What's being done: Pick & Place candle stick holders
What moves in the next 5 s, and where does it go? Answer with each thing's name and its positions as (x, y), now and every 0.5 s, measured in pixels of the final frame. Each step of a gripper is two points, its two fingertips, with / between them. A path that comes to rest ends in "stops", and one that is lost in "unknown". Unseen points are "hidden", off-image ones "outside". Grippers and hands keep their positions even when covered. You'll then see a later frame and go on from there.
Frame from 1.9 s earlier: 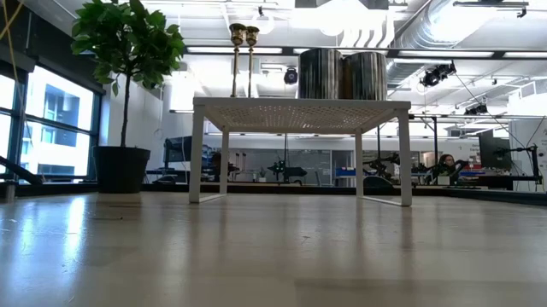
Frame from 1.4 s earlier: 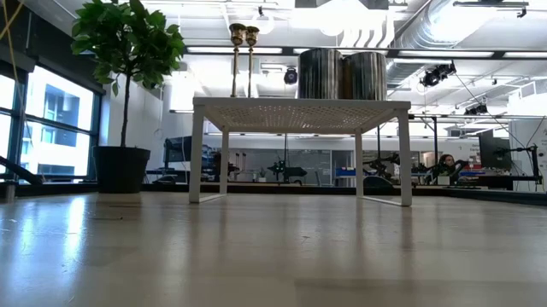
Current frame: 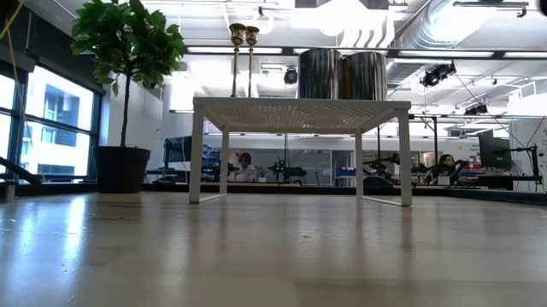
brass candlestick holder: hidden (506, 12) (480, 17) (460, 26) (450, 35) (429, 29) hidden hidden hidden (233, 17) (232, 20)

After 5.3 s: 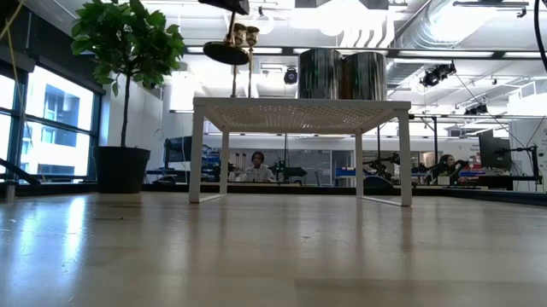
brass candlestick holder: (232, 23) (231, 19) (231, 15) (249, 13) (257, 14) (229, 25) (226, 45) (231, 47) (235, 49) (242, 51) (252, 52)
robot's left gripper: outside outside outside outside outside outside (240, 22)/(240, 22) (241, 32)/(241, 32) (240, 41)/(241, 41) (253, 49)/(254, 49) (265, 55)/(268, 55)

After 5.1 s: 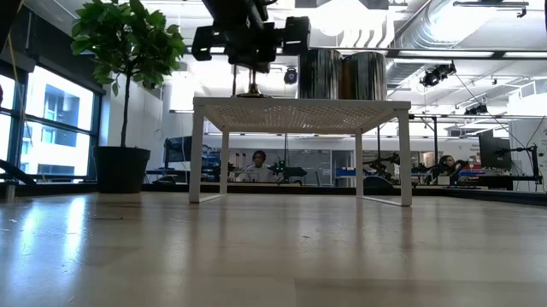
brass candlestick holder: (255, 52) (255, 52) (265, 51) (270, 52) stops
robot's left gripper: (266, 55)/(269, 54) (266, 55)/(269, 55) (276, 52)/(279, 52) (278, 44)/(281, 44) (279, 44)/(282, 44) (279, 45)/(282, 45) (280, 47)/(287, 47) (272, 46)/(296, 47) (271, 43)/(296, 43) (275, 6)/(304, 1) outside

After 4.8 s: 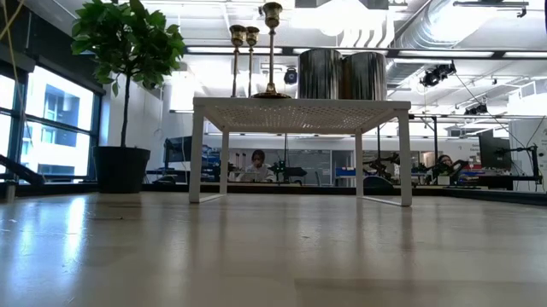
robot's left gripper: outside outside outside outside outside outside (108, 0)/(108, 0) outside outside (115, 2)/(115, 2) (114, 4)/(114, 4)

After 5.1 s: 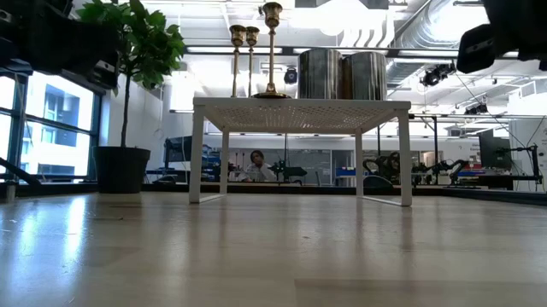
robot's left gripper: (116, 11)/(116, 11) (130, 26)/(130, 26) (111, 14)/(111, 14) (97, 20)/(97, 20) (65, 5)/(65, 5) (86, 15)/(85, 15) (86, 15)/(86, 14) (111, 30)/(110, 30) (115, 34)/(115, 34) stops
robot's right gripper: outside (487, 2)/(487, 2) (484, 2)/(484, 2) (468, 12)/(468, 12) (453, 33)/(453, 33) (440, 34)/(440, 34) (455, 18)/(455, 18) (437, 51)/(437, 51) (429, 69)/(429, 69) stops

